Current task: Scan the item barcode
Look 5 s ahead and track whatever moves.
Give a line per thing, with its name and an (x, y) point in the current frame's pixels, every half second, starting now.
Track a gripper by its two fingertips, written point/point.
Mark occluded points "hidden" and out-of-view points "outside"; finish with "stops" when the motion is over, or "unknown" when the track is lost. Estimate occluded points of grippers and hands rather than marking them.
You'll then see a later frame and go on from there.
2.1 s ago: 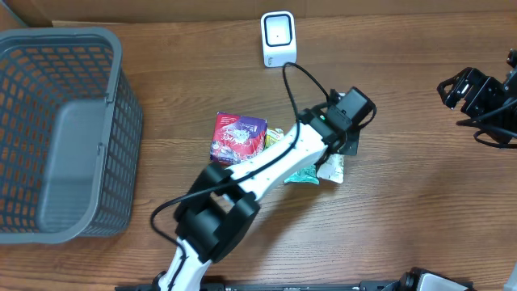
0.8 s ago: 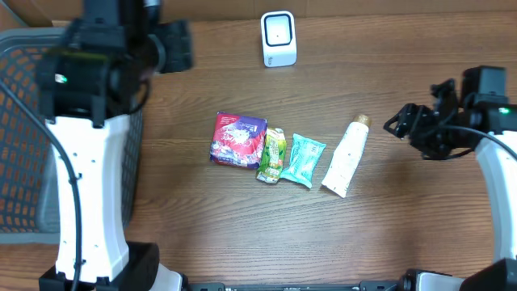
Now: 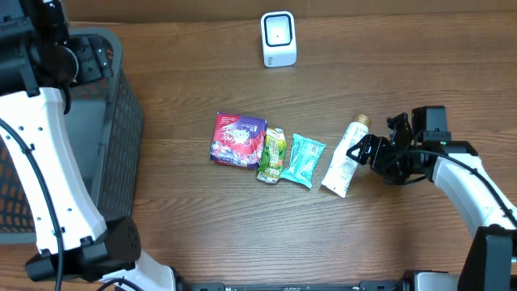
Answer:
white tube with gold cap: (347, 157) (347, 157) (347, 157) (345, 154) (345, 154) (345, 154) (343, 154) (341, 154) (345, 153) (359, 112) (353, 112)
robot's left gripper: (65, 74)/(107, 63) (72, 72)/(121, 63) stops
robot's right gripper: (347, 154)/(369, 166) (344, 157)/(363, 172) (350, 150)/(363, 164) (357, 139)/(361, 142) (352, 124)/(370, 131) (341, 161)/(362, 169) (333, 165)/(349, 170) (344, 168)/(347, 170) (346, 167)/(346, 167) (360, 121)/(360, 121) (354, 125)/(354, 125)

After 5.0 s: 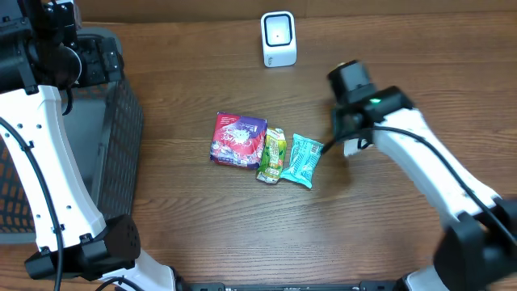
white tube with gold cap: (353, 112) (351, 137) (353, 135) (350, 131) (341, 103) (314, 40) (302, 26) (300, 21) (297, 15) (294, 23) (280, 43)
robot's right gripper: (354, 125)/(354, 125) (351, 144)/(360, 142) (340, 145)/(362, 146) (342, 152)/(346, 153) (332, 108)/(336, 108) (299, 64)/(302, 63) (294, 38)/(297, 37) (308, 14)/(312, 12) (313, 19)/(315, 17) (315, 31)/(317, 27) (299, 45)/(300, 42)

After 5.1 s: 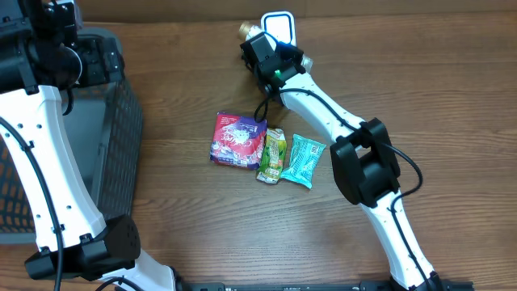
white tube with gold cap: (277, 47) (347, 61) (398, 99) (424, 137) (431, 147) stops
teal wipes packet: (304, 161) (304, 161) (304, 161) (304, 161) (304, 161) (303, 161) (302, 161) (320, 152) (342, 140) stops
robot's right gripper: (295, 57)/(296, 54) (327, 52)/(332, 51) (392, 113)/(396, 115) (409, 138)/(416, 146) (389, 106)/(409, 122) (289, 139)/(308, 145) (284, 158)/(293, 163) (300, 162)/(308, 165) (327, 139)/(341, 141) (340, 154)/(356, 160) (336, 161)/(350, 167)

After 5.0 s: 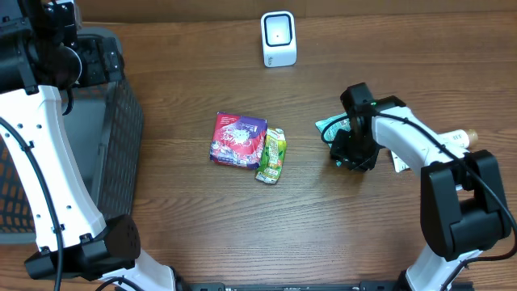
teal wipes packet: (342, 140) (342, 139) (343, 138) (343, 137) (339, 138) (329, 141) (331, 118) (337, 90) (322, 80) (307, 76) (314, 71)
robot's right gripper: (336, 161)/(350, 167) (355, 157)/(369, 162) (352, 137)/(371, 144) (352, 133)/(372, 141) (345, 134)/(360, 141) (341, 139)/(342, 139) (347, 118)/(347, 118) (356, 90)/(356, 90) (339, 64)/(339, 64) (328, 70)/(328, 70) (324, 72)/(324, 72)

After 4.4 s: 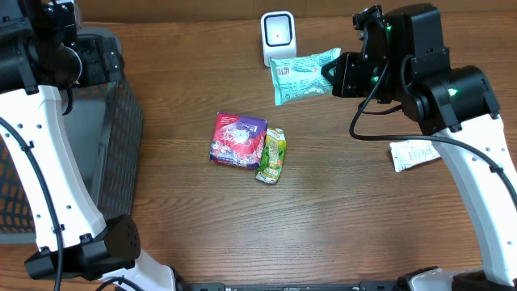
teal wipes packet: (306, 77) (313, 72) (319, 66) (323, 65) (321, 79) (308, 39) (298, 12) (293, 6) (285, 12) (277, 19) (279, 19)
robot's right gripper: (327, 71)/(327, 71) (325, 72)/(325, 72) (341, 65)/(341, 65) (347, 60)/(347, 60) (341, 73)/(341, 73) (326, 52)/(326, 52) (307, 2)/(307, 2) outside (283, 15)/(283, 15) stops

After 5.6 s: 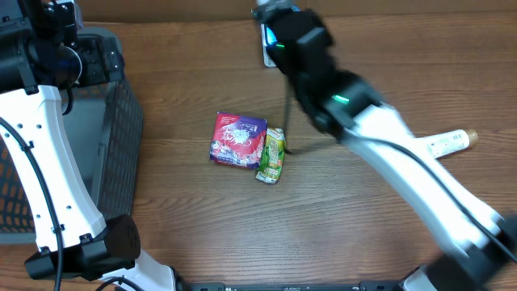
teal wipes packet: (287, 18) (392, 72) (422, 109) stops
green snack pouch: (272, 155) (272, 155) (272, 155) (272, 155) (272, 155) (272, 155) (272, 155) (281, 153) (298, 149) (307, 147) (307, 147)
robot's right gripper: (300, 19)/(300, 19) (428, 80)/(428, 80) (443, 112)/(444, 113) (425, 108)/(451, 132) (337, 98)/(365, 112) (273, 138)/(302, 148) (268, 161)/(292, 170) (271, 166)/(283, 170) (301, 157)/(313, 159) (313, 137)/(325, 137) (319, 132)/(319, 132)

